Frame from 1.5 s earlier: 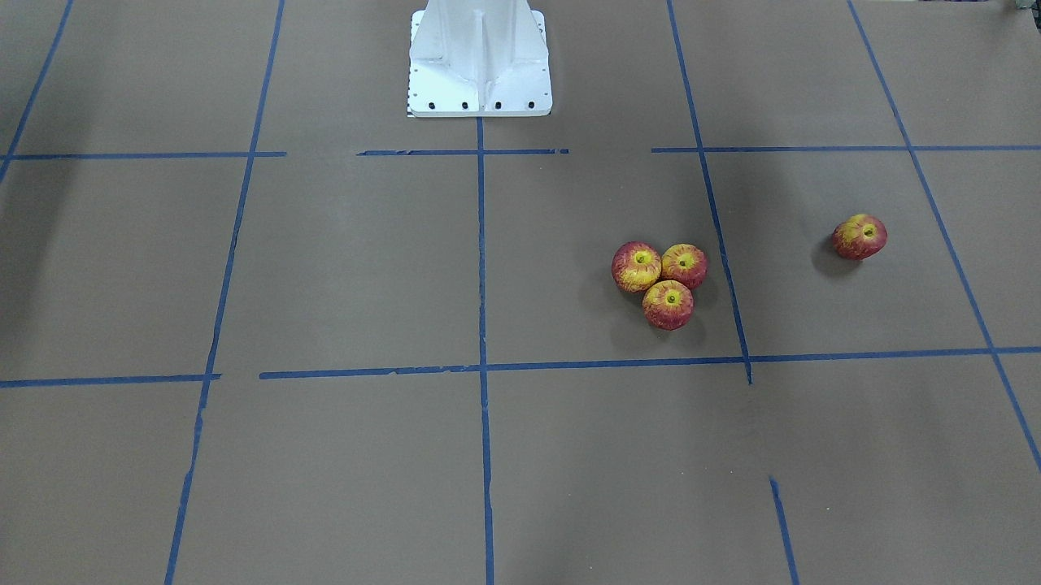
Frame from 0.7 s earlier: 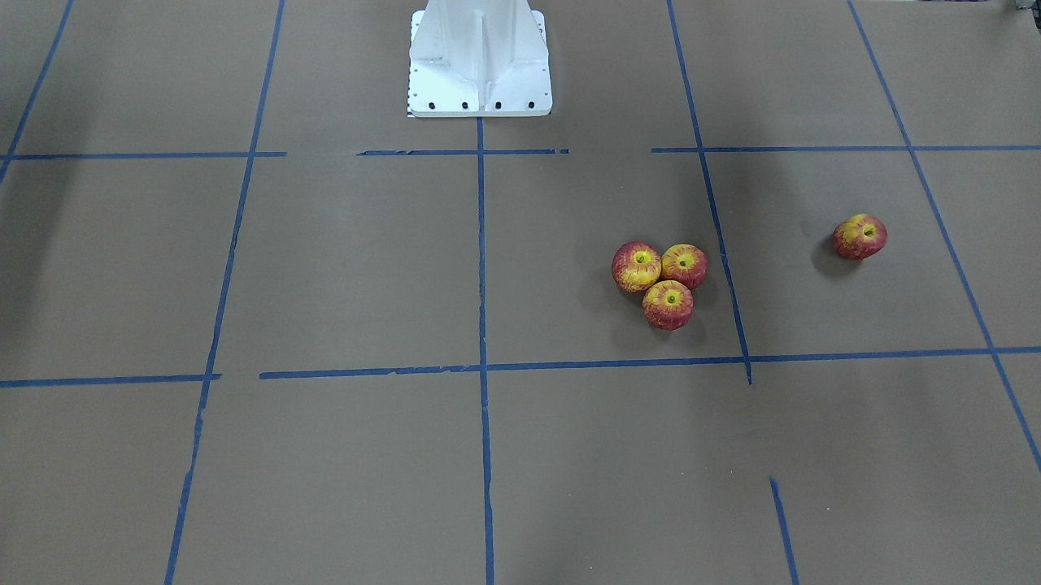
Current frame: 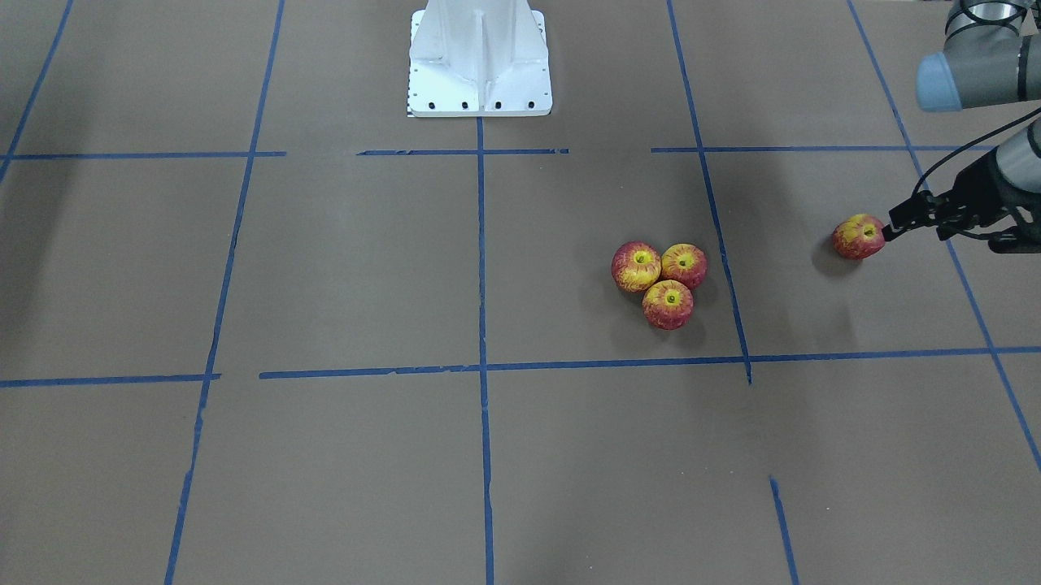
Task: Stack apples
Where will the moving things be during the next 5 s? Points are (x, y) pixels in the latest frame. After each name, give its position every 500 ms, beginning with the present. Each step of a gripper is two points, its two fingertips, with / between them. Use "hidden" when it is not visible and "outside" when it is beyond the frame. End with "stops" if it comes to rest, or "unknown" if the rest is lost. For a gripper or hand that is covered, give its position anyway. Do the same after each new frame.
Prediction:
red-yellow apple: (859, 236) (859, 236) (859, 236) (859, 236) (850, 231) (787, 242) (724, 251) (684, 253) stops
robot's left gripper: (938, 235)/(888, 235) (896, 234)/(847, 237) (882, 233)/(834, 236) (873, 234)/(827, 236) (853, 234)/(817, 234) (787, 244)/(747, 247) (726, 247)/(686, 252) (683, 247)/(642, 252) (683, 256)/(642, 261) stops

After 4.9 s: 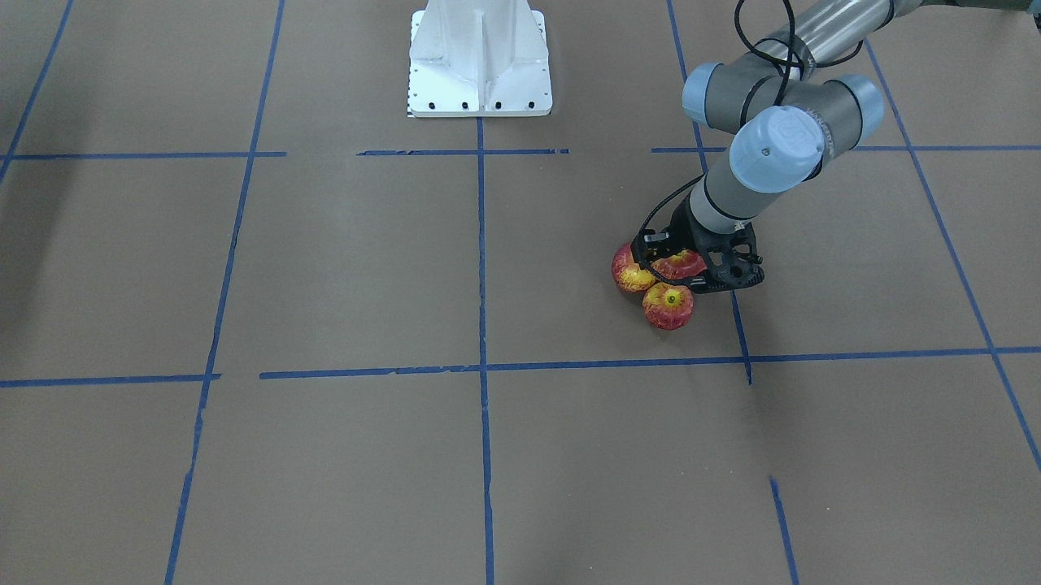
robot's left gripper: (682, 258)/(641, 263) (681, 259)/(640, 263) (688, 257)/(636, 262) (707, 246)/(654, 251) (743, 222)/(688, 227) (817, 222)/(760, 227) (943, 223)/(879, 220) outside/(990, 206) outside outside outside

